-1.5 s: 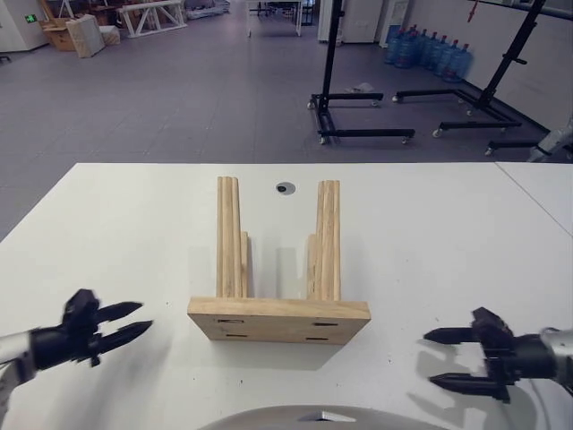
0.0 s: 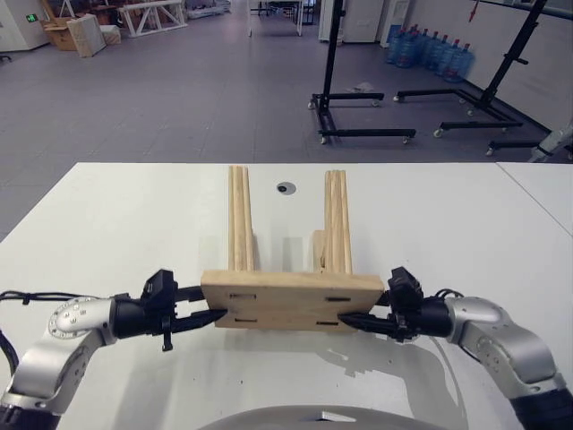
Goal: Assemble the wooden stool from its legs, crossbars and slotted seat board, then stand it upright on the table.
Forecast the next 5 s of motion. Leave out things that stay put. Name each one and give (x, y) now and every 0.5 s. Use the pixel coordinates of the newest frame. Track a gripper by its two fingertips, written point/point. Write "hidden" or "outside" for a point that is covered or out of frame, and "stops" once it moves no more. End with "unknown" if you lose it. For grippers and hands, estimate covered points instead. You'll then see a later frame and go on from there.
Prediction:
wooden stool: (290, 266) (285, 214) (280, 176) (274, 167) stops
left gripper: (228, 311)/(218, 290) (223, 230)/(215, 227) (218, 166)/(214, 176) (213, 141)/(211, 156) (209, 140)/(206, 154) (223, 139)/(218, 160) (192, 141)/(191, 159) (121, 141)/(94, 152) (69, 140)/(20, 147) (86, 139)/(37, 145) (98, 136)/(51, 142)
right gripper: (337, 316)/(349, 296) (336, 225)/(342, 222) (329, 156)/(332, 166) (319, 135)/(321, 152) (316, 139)/(317, 160) (311, 138)/(313, 174) (400, 107)/(395, 144) (413, 114)/(438, 130) (424, 120)/(472, 119) (429, 120)/(477, 120) (429, 121)/(476, 121)

